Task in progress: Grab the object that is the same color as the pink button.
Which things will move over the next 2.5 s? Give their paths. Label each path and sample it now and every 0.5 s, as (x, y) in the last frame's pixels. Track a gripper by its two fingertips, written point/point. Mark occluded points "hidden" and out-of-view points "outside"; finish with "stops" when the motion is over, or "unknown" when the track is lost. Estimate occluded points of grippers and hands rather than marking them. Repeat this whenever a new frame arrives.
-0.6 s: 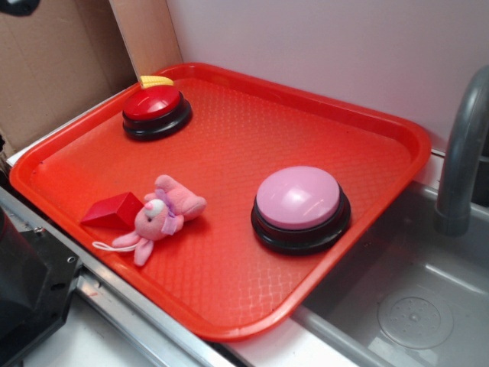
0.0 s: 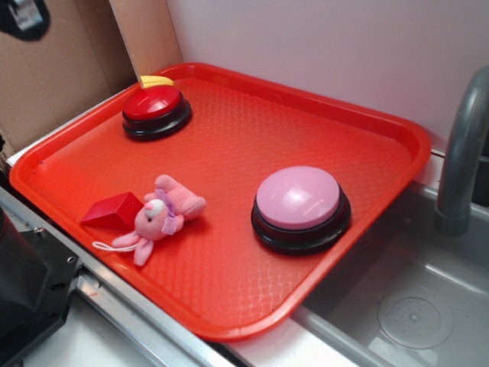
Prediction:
pink plush bunny: (161, 216) (161, 216) (161, 216) (155, 220) (147, 198) (141, 177)
robot's right gripper: outside/(29, 17) (102, 68)/(124, 108) (158, 146)/(178, 191) (170, 181)/(189, 224) (163, 190)/(178, 221) (155, 138)/(174, 155)

